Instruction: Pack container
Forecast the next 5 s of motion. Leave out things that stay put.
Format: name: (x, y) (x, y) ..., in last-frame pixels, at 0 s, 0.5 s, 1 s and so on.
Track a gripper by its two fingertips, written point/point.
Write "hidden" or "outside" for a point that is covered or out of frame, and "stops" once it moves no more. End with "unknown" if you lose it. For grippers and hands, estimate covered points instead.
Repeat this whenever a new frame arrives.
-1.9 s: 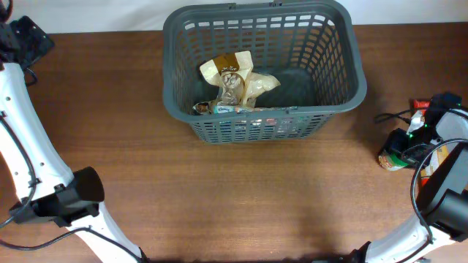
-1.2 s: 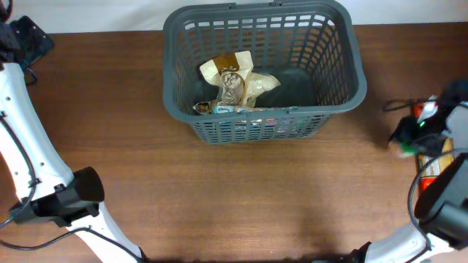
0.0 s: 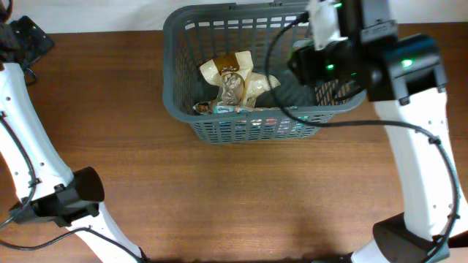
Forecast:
jar with green lid: (307, 55) hidden hidden hidden (265, 95) (279, 96) (300, 97) stops
grey plastic basket: (263, 70) (263, 70) (263, 70) (263, 70) (263, 70) (281, 71) (303, 73) stops
beige and brown pouch: (233, 80) (233, 80) (233, 80) (231, 79) (229, 78) (241, 80) (260, 82) stops
Kleenex tissue multipack: (260, 115) (260, 115) (260, 115) (261, 115) (262, 114) (279, 114) (301, 114) stops
robot's right gripper: (292, 64)/(317, 53) (271, 72)/(294, 61) (261, 91)/(280, 81) (253, 98)/(283, 81) (257, 99)/(288, 84) (357, 66)/(401, 71) (389, 68)/(435, 75) outside (440, 120)/outside (423, 136)/(460, 150) (430, 133)/outside

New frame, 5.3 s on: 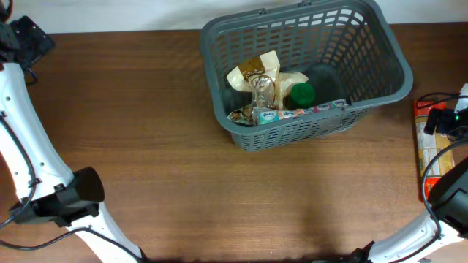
spaghetti pack with orange ends: (435, 152) (435, 152) (436, 150) (438, 147) hidden (436, 40) (395, 28) (344, 21) (321, 36) (299, 54) (292, 76)
robot's right gripper: (428, 130)/(466, 139) (418, 138)/(454, 146) (421, 144)/(445, 152) (435, 148)/(438, 149) (458, 127)/(460, 129) outside (400, 8)/(403, 10) (339, 6)/(341, 9) (308, 31)/(309, 34) (284, 58)/(285, 61) (288, 41)/(297, 75)

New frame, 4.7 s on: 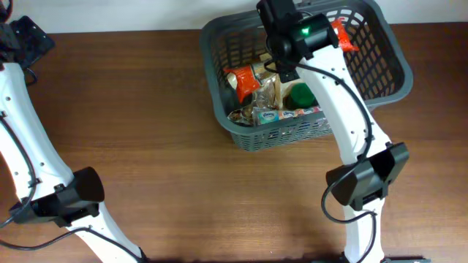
spaghetti pack with orange ends: (291, 61) (291, 80) (285, 73) stops
robot's right gripper: (288, 59)/(289, 62) (288, 39)/(297, 76) (276, 2)/(293, 39) outside (422, 1)/outside (422, 1)/outside (422, 1)/outside outside outside (462, 60)/outside (377, 110)/(435, 109)

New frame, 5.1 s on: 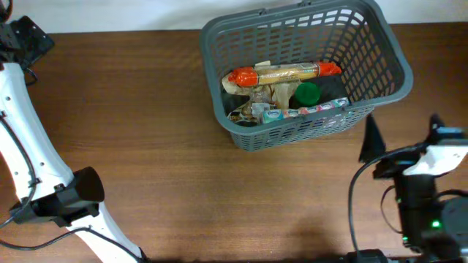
robot's left gripper: (0, 76)/(37, 45) (0, 77)/(37, 45) (0, 77)/(37, 45) (0, 76)/(37, 45) (0, 77)/(37, 45) (0, 77)/(37, 45) (0, 76)/(37, 45) (0, 77)/(37, 45) outside/(3, 28) outside/(21, 55) (51, 174)/(86, 141)
robot's right gripper: (369, 117)/(423, 115) (343, 143)/(387, 139) (334, 153)/(376, 148) (331, 155)/(371, 151) (330, 155)/(370, 151) (330, 155)/(370, 151) (328, 159)/(367, 155) stops

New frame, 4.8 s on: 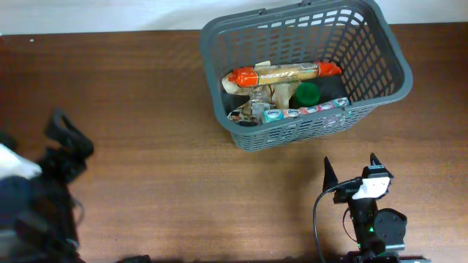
robot's left gripper: (22, 150)/(63, 115) (76, 193)/(105, 163) (94, 196)/(129, 175) (102, 194)/(140, 179) (110, 189)/(148, 179) (113, 185)/(153, 182) stops

